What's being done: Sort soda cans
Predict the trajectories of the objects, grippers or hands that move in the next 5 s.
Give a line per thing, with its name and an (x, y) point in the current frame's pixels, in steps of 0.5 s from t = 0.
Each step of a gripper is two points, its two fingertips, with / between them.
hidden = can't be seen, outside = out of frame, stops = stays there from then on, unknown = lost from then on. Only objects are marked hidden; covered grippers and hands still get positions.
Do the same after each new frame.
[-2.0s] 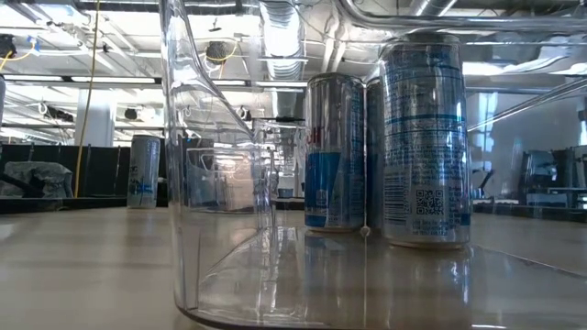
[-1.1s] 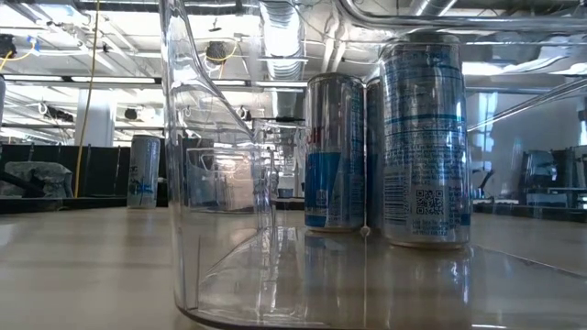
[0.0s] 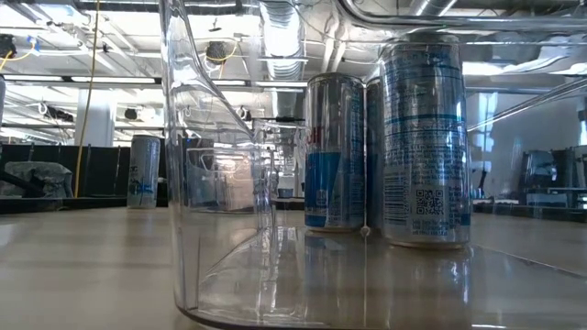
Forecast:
blue Red Bull can: hidden hidden hidden hidden hidden hidden hidden (226, 34) (267, 74) (303, 108) (316, 117)
robot's left gripper: outside outside outside outside outside outside outside outside (242, 32)/outside (277, 72)/(293, 22) (282, 73)/(297, 21)

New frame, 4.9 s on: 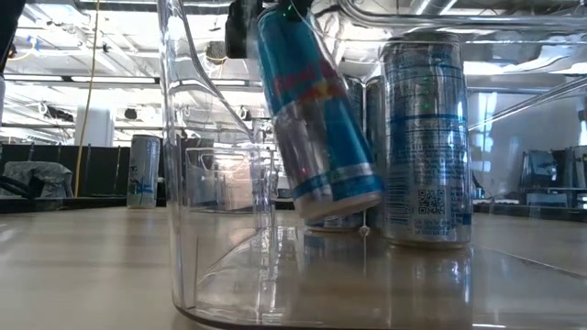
blue Red Bull can: (317, 115) (309, 124) (291, 135) stops
robot's left gripper: (284, 70)/(300, 16) (282, 80)/(290, 35) (296, 71)/(300, 19) (266, 28)/outside (254, 42)/(239, 12) (252, 41)/(241, 2) (264, 65)/(252, 15) (266, 72)/(251, 17) (300, 84)/(293, 31) (300, 89)/(295, 38) (307, 79)/(305, 43)

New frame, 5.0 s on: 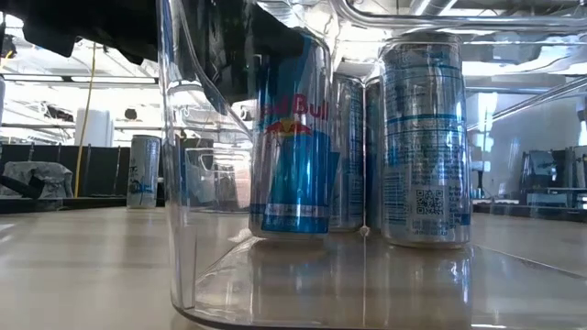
blue Red Bull can: (292, 134) (338, 126) (360, 134) (350, 138) (347, 140) (340, 141) (333, 141) stops
silver and blue can with QR code: (425, 141) (425, 141) (437, 144) (432, 145) stops
clear plastic bin: (376, 165) (376, 165) (388, 165) stops
robot's left gripper: (307, 79)/(305, 43) (336, 43)/outside (371, 66)/(385, 35) (356, 82)/(373, 56) (349, 94)/(373, 58) outside (150, 26)/outside (155, 32)/(167, 7) (147, 59)/(167, 47) (163, 78)/(183, 70) (159, 94)/(180, 94)
robot's right gripper: outside outside outside outside outside outside outside (382, 12)/(411, 17) (378, 47)/(401, 40) (370, 93)/(387, 81) (352, 108)/(363, 103)

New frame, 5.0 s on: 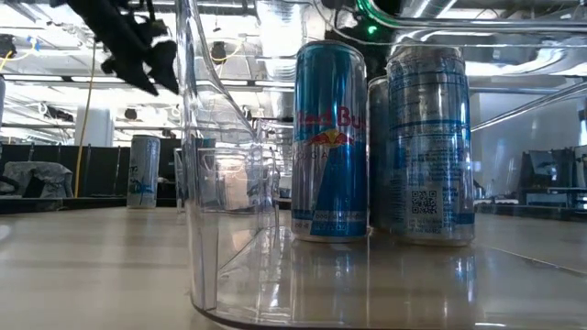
robot's left gripper: (159, 94)/(180, 94) (139, 116)/(161, 115) (136, 125)/(161, 123) (134, 126)/(163, 126) (141, 129)/(170, 131) (154, 105)/(180, 108) (141, 125)/(170, 129) (130, 133)/(160, 142) (131, 137)/(162, 144) (132, 140)/(161, 146) (136, 151)/(160, 155)
robot's right gripper: (352, 108)/(363, 103) (358, 88)/(365, 92) (344, 54)/(349, 69) (354, 38)/(356, 57) (358, 30)/(358, 49) (365, 36)/(364, 56) (365, 36)/(364, 56) (366, 39)/(365, 58) stops

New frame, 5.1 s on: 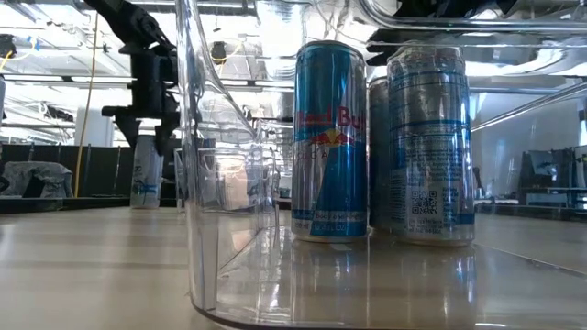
white can with blue print: (147, 171) (159, 164) (207, 116) (228, 133) (233, 160) (234, 172) stops
robot's left gripper: (135, 156)/(158, 159) (148, 146)/(168, 148) (191, 103)/(209, 101) (215, 122)/(232, 121) (219, 148)/(235, 150) (216, 153)/(237, 156) (218, 133)/(239, 135) (200, 84)/(221, 84) (145, 58)/(148, 41) (71, 55)/(41, 26) (23, 53)/outside
robot's right gripper: (368, 43)/(367, 62) (368, 43)/(367, 62) (368, 43)/(367, 62) (368, 45)/(367, 63) (370, 49)/(369, 67) (371, 51)/(370, 68) (371, 51)/(370, 68) (372, 54)/(372, 71) (371, 55)/(373, 73) stops

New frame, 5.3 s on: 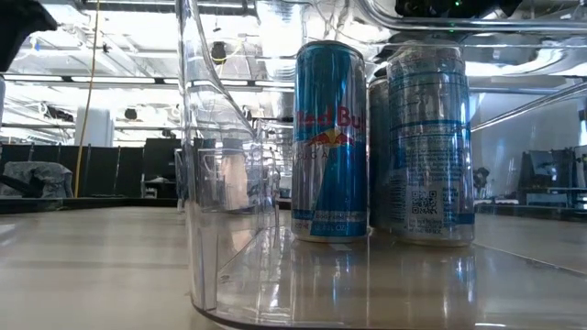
white can with blue band: (0, 142) (1, 143) (2, 143) (6, 148) (58, 103) (167, 103) (238, 131) (263, 156) stops
robot's left gripper: outside outside outside outside (48, 73)/(58, 59) (159, 38)/(174, 28) (231, 86)/(244, 81) (255, 126)/(261, 126) (256, 138)/(259, 139) (252, 144)/(257, 144) (253, 143)/(260, 143)

